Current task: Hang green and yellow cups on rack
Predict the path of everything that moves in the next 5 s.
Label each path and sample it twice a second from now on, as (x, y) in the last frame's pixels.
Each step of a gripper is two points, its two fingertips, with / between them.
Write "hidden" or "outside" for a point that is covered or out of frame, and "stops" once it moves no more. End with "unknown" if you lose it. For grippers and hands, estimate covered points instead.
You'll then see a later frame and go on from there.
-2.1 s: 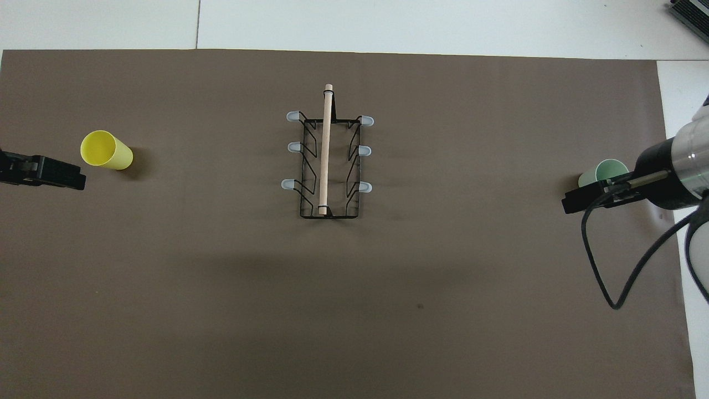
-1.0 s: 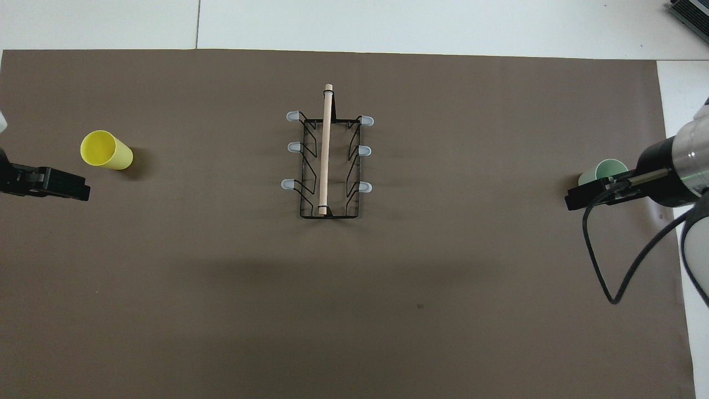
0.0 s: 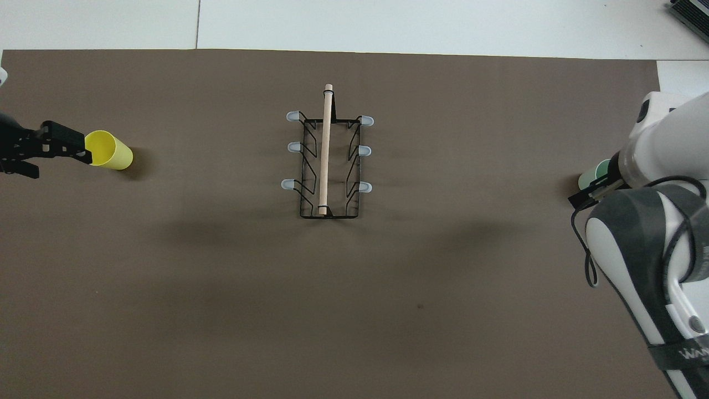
yellow cup: (106, 150) (106, 150) (106, 150) (106, 150) (106, 150) (106, 150) (101, 135) (96, 120) (84, 105) (70, 94) (85, 104)
pale green cup: (605, 178) hidden hidden (605, 178) (605, 178) (605, 178) (607, 178) (609, 178) (614, 177) (619, 173) (618, 170)
robot's left gripper: (82, 159)/(30, 172) (78, 127)/(46, 163) (63, 111)/(47, 151) (61, 115)/(60, 155) (87, 135)/(93, 172) (104, 140)/(117, 174) (118, 136)/(129, 164) (105, 113)/(116, 140) (88, 86)/(97, 117) (65, 64)/(70, 100) (86, 73)/(78, 107)
robot's right gripper: (628, 172)/(581, 197) (615, 154)/(589, 194) (611, 141)/(610, 186) (586, 152)/(596, 192) (571, 158)/(583, 196) (580, 159)/(595, 194) (587, 158)/(607, 191) (597, 159)/(616, 192) (601, 163)/(614, 186) (607, 157)/(617, 181) (600, 153)/(608, 178)

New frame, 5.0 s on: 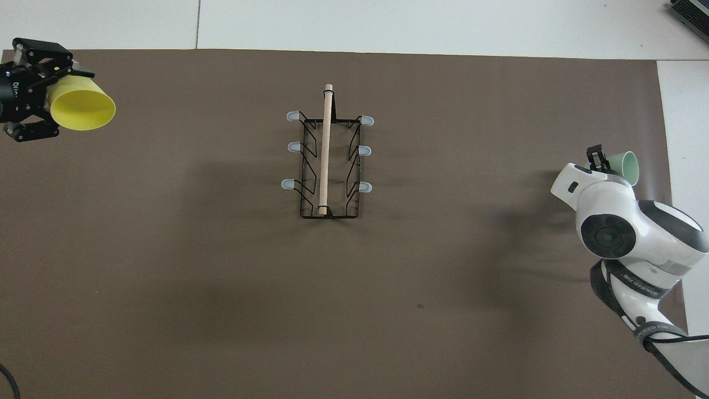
yellow cup: (80, 102) (134, 131) (157, 152) (171, 164) (197, 155) (249, 141) (271, 149) (282, 165) (287, 188) (292, 191) (292, 186)
pale green cup: (618, 170) hidden hidden (632, 183) (642, 181) (644, 178) (557, 174) (471, 172) (416, 180) (407, 158) (373, 174)
robot's left gripper: (84, 70)/(78, 104) (144, 98)/(124, 120) (189, 136)/(168, 155) (186, 139)/(164, 157) (217, 117)/(194, 132) (262, 120)/(239, 132) (282, 129)/(259, 140) (295, 150)/(271, 158) (294, 165)/(269, 174) (300, 169)/(264, 183) (295, 165)/(258, 178)
robot's right gripper: (600, 153)/(608, 178) (601, 148)/(607, 177) (612, 161)/(614, 193) (624, 171)/(621, 203) (630, 154)/(627, 190) (625, 162)/(621, 201) (539, 149)/(526, 185) (441, 155)/(420, 186) (409, 160)/(387, 188) (393, 140)/(370, 166) (369, 153)/(349, 179)

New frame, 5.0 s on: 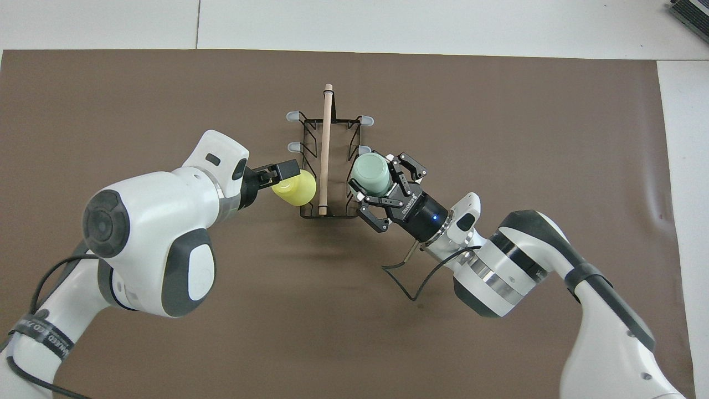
pale green cup: (371, 175) (364, 180) (359, 186) stops
robot's left gripper: (294, 164)/(256, 177) (214, 153)/(169, 155) (115, 145)/(60, 138) (66, 157)/(4, 145) (66, 176)/(5, 165) (68, 176)/(7, 168) (64, 176)/(3, 170) (69, 177)/(9, 173) stops
robot's right gripper: (368, 154)/(349, 180) (361, 160)/(342, 185) (356, 167)/(339, 191) (367, 164)/(342, 198) (370, 167)/(344, 200) (372, 170)/(346, 202) (377, 163)/(349, 195) (394, 152)/(363, 187) (471, 114)/(445, 157) (523, 132)/(509, 178) (570, 171)/(561, 219)

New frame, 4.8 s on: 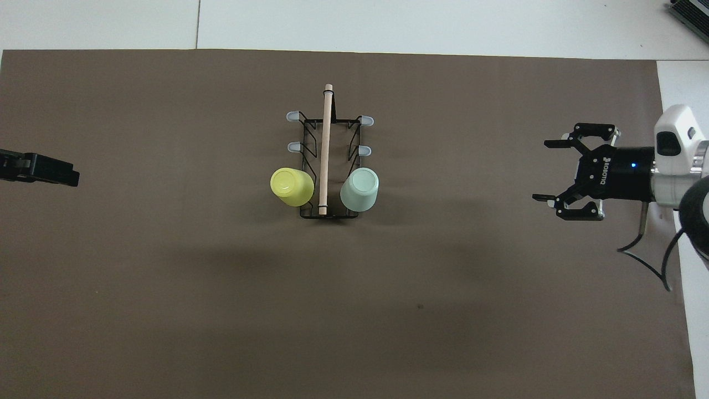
robot's right gripper: (546, 147)/(535, 195) (594, 193)/(580, 237) (636, 205)/(601, 235) (649, 203)/(606, 223) (686, 203)/(639, 218) (690, 202)/(637, 212) (674, 191)/(617, 198) (660, 181)/(604, 188) (656, 184)/(600, 190) (657, 184)/(601, 189) (649, 184)/(593, 190)

